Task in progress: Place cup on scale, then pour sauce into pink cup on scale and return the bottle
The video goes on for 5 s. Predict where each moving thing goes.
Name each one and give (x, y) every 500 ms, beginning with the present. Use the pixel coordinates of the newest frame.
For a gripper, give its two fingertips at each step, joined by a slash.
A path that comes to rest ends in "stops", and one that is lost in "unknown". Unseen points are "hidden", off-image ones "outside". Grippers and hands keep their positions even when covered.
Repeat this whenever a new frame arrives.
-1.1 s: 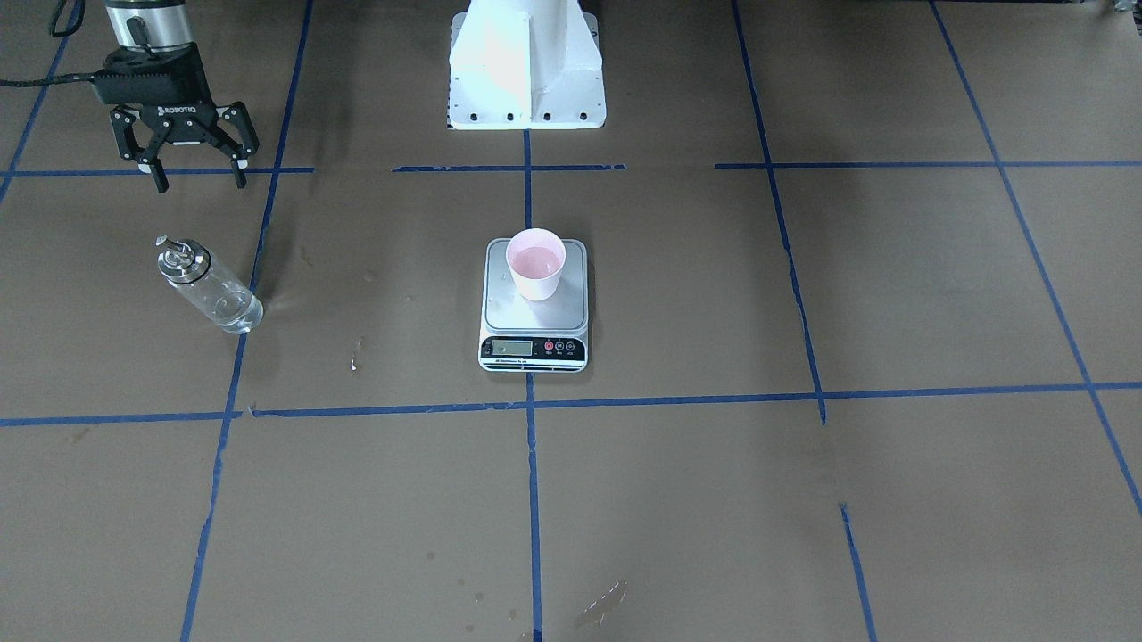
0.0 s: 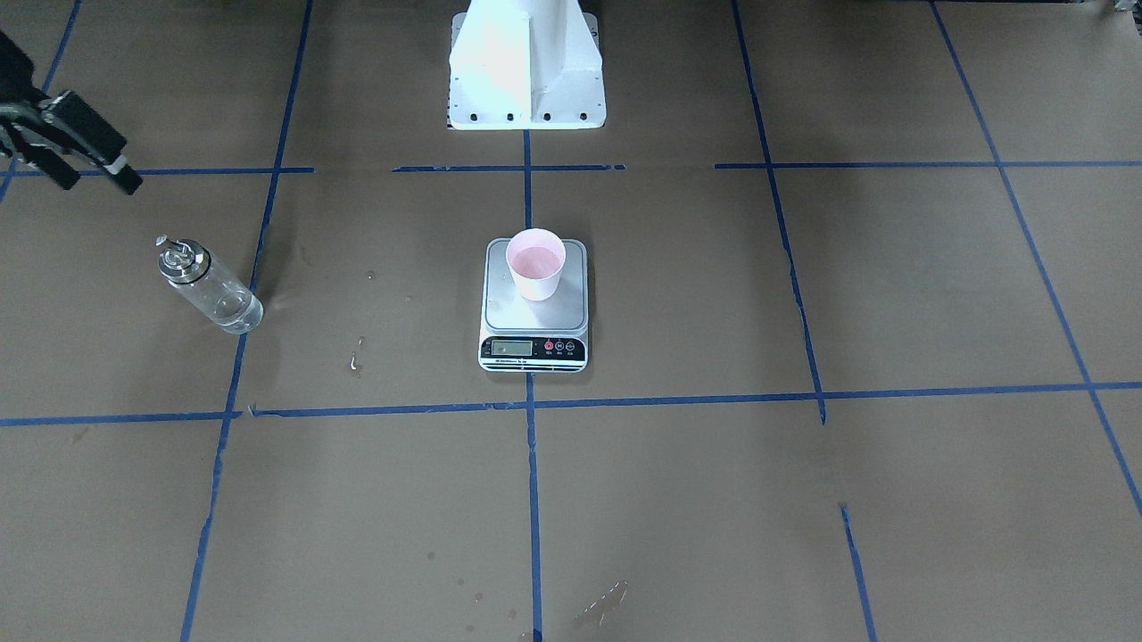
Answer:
robot's right gripper: (140, 189)/(80, 186) outside outside outside outside outside outside outside outside stops

